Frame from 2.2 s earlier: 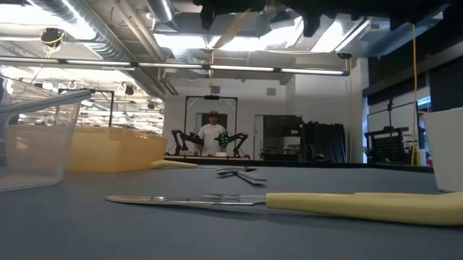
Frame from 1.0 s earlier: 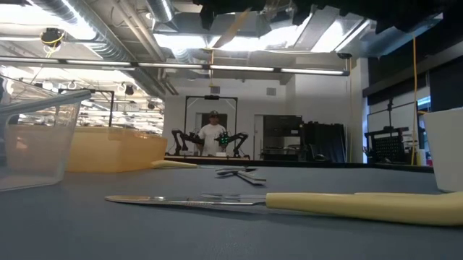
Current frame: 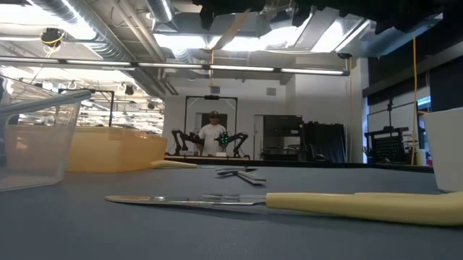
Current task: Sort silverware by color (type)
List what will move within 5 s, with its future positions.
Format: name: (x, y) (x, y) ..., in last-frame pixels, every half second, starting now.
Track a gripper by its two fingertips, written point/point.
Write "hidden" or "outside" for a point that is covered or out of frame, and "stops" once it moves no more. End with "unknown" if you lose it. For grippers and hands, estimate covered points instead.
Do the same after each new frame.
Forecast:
wooden utensil: (235, 26) (234, 26) (280, 36) (391, 29) hidden (449, 14) (449, 43) (450, 68) (453, 106) (444, 106) (435, 114)
robot's left gripper: (264, 7)/(264, 5) (261, 14)/(265, 6) (254, 28)/(258, 20) (252, 31)/(257, 22) (252, 31)/(257, 22) (251, 33)/(255, 25) (251, 33)/(255, 25) (251, 33)/(255, 25) (251, 33)/(255, 25) (251, 33)/(255, 25) (253, 28)/(256, 18)

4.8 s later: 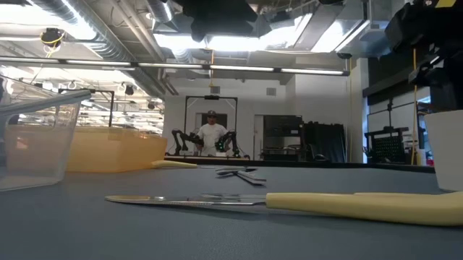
robot's left gripper: (253, 30)/(256, 20) (256, 16)/(259, 2) outside outside outside (418, 4)/outside (352, 155)/(371, 164) (304, 182)/(309, 199) (302, 210)/(306, 232) (302, 216)/(303, 226) (307, 212)/(308, 216)
robot's right gripper: outside outside outside outside (451, 64)/(440, 73) (400, 35)/(394, 45) (397, 28)/(391, 39) stops

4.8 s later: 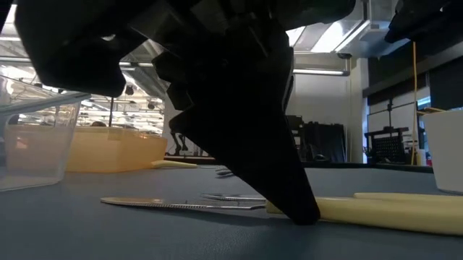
yellow-handled knife: (307, 210) (319, 178) (339, 78) (319, 20) (263, 29) (240, 35) hidden hidden hidden hidden hidden
robot's left gripper: (302, 218)/(303, 222) (338, 178)/(340, 180) (356, 85)/(360, 83) (322, 18)/(323, 16) (249, 39)/(249, 38) (218, 20)/(218, 20) (157, 36)/(157, 36) (137, 79)/(138, 79) (122, 128)/(123, 128) (103, 157)/(105, 157) (102, 159)/(104, 159)

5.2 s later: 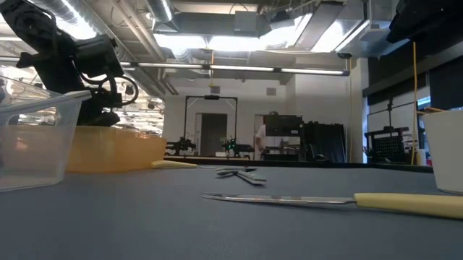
robot's left gripper: (102, 159)/(104, 159) (102, 159)/(104, 159) (100, 158)/(105, 160) (99, 158)/(107, 160) (110, 149)/(118, 150) (127, 133)/(135, 131) (141, 118)/(149, 114) (142, 117)/(149, 112) (142, 114)/(149, 110) stops
robot's right gripper: (399, 27)/(393, 38) (399, 27)/(393, 38) (399, 27)/(393, 38) (399, 27)/(393, 38) (401, 27)/(394, 38) (401, 27)/(394, 37) (411, 1)/(402, 17) outside outside outside/(422, 77) (420, 93)/(386, 127)

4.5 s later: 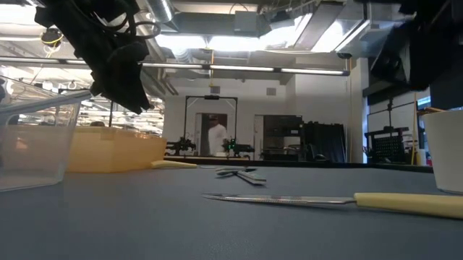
yellow-handled knife: (351, 201) (351, 201) (351, 201) (351, 201) (351, 201) (349, 200) (346, 199) (344, 200) (320, 180) (282, 145) (243, 111)
robot's left gripper: (142, 113)/(148, 109) (141, 112)/(147, 108) (141, 111)/(147, 107) (141, 111)/(147, 107) (141, 111)/(147, 107) (141, 111)/(147, 107) (141, 111)/(147, 107) (141, 111)/(147, 107) (147, 107)/(153, 102) (158, 98)/(163, 89) (181, 59)/(182, 41)
robot's right gripper: outside/(422, 77) (420, 93)/(386, 127) (402, 141)/(369, 155) (402, 167)/(370, 173) (408, 211)/(375, 205) (409, 214)/(378, 207) (400, 214)/(390, 212) (399, 213)/(393, 212) (397, 191)/(389, 190) (345, 145)/(338, 144) (280, 114)/(276, 113)

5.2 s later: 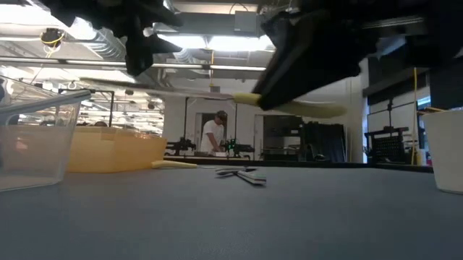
yellow-handled knife: (228, 97) (208, 81) (189, 64) (177, 53) (176, 52) (178, 45) (178, 44) (178, 43) (179, 43) (180, 42) (186, 45)
robot's left gripper: (182, 48)/(182, 27) (172, 42)/(174, 16) (175, 50)/(182, 19) (202, 46)/(213, 8) (190, 64)/(201, 29) (188, 63)/(200, 27) (189, 64)/(201, 28) (191, 55)/(197, 38) (192, 50)/(194, 46) (193, 50)/(194, 45) (199, 54)/(200, 51)
robot's right gripper: (259, 103)/(256, 102) (230, 86)/(227, 83) (221, 72)/(218, 70) (218, 66)/(215, 64) (218, 66)/(215, 64) (200, 49)/(198, 48) (197, 51)/(195, 49) (197, 51)/(196, 49) (197, 51)/(195, 49) (197, 51)/(194, 48) (207, 32)/(201, 25)

